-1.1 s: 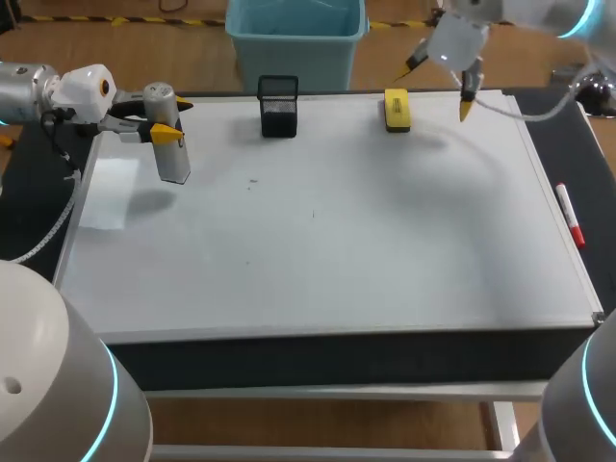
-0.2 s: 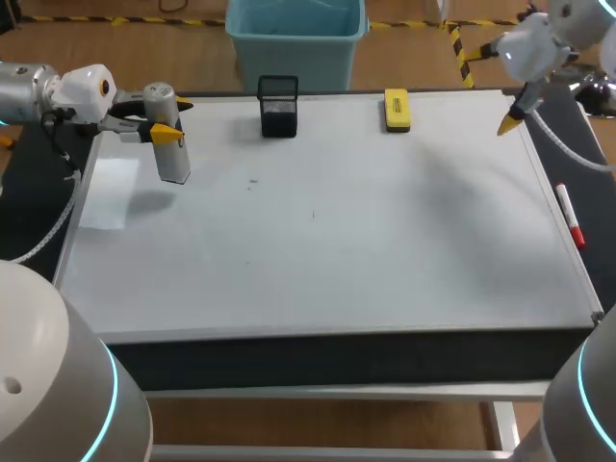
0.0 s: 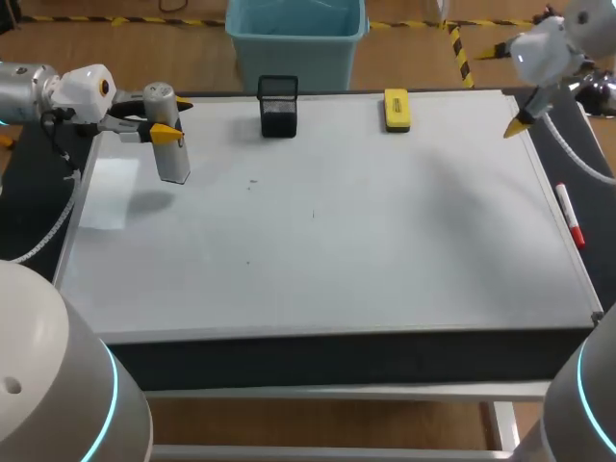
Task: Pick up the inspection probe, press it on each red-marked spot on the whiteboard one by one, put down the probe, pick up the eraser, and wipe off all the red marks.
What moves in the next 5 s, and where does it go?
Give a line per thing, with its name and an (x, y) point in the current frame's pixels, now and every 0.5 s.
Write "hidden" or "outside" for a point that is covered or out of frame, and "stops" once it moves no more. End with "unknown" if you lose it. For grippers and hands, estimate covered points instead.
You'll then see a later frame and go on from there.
gray inspection probe: (167, 133) (167, 133) (176, 115) (214, 77) (251, 40) (266, 43) (277, 45) (275, 50) (278, 61) (278, 71) (280, 78)
robot's left gripper: (180, 116) (180, 116) (188, 97) (222, 51) (266, 19) (289, 20) (290, 22) (289, 30) (291, 40) (292, 50) (294, 57)

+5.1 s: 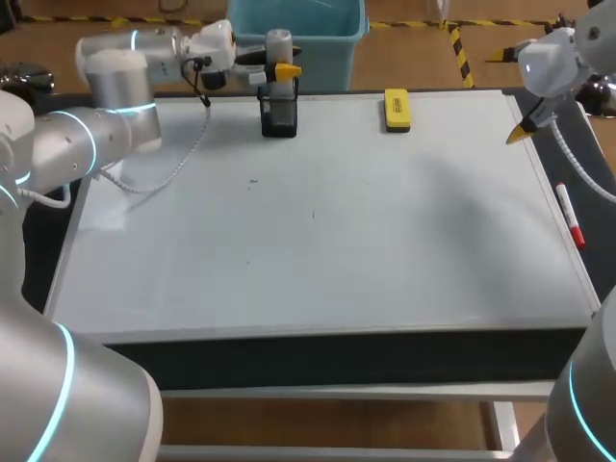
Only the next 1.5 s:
robot's left gripper: (294, 58) (292, 61) (289, 59) (272, 54)

